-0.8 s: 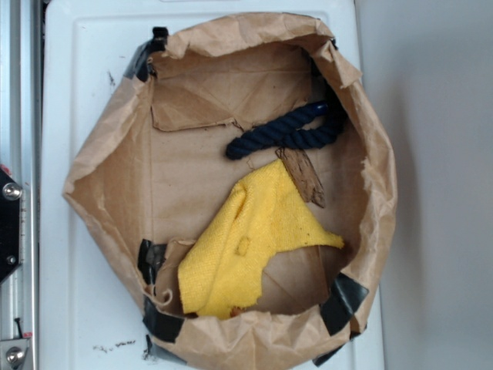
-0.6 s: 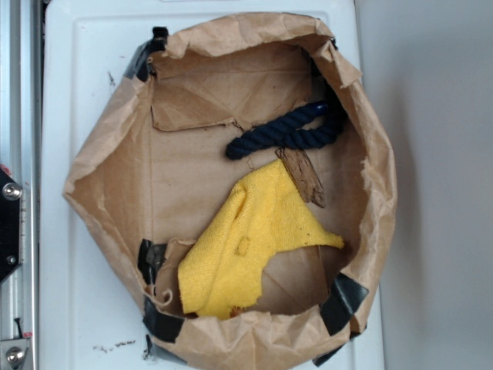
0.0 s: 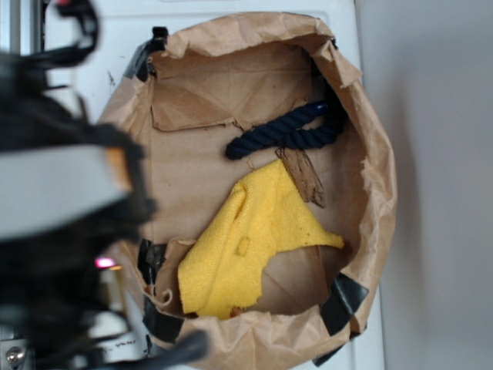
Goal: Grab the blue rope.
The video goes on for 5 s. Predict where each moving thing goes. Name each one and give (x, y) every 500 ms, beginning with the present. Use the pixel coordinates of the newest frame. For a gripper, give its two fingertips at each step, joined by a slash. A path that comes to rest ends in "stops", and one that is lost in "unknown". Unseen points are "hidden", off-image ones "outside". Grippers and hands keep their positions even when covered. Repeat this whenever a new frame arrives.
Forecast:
black robot gripper: (65, 281)/(65, 162) (183, 262)/(184, 140) (264, 212)/(264, 96) (268, 208)/(266, 94) (273, 204)/(270, 93) (278, 198)/(272, 95) (260, 193)/(255, 102) (242, 195)/(237, 105) (252, 178)/(245, 92) (261, 169)/(252, 86) (261, 166)/(253, 98)

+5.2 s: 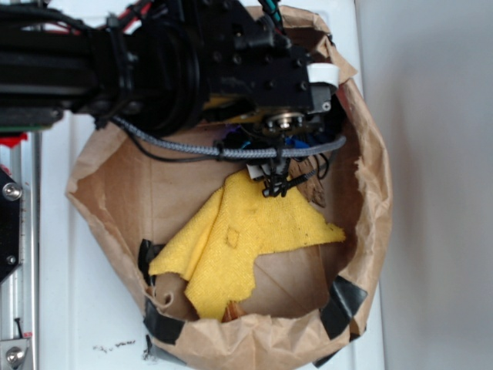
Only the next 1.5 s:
dark blue rope: (287, 131) (287, 131) hidden (297, 166)
black robot gripper: (260, 166)/(253, 104) (258, 151)/(253, 128) (260, 153)/(257, 128) (248, 183)/(243, 156)

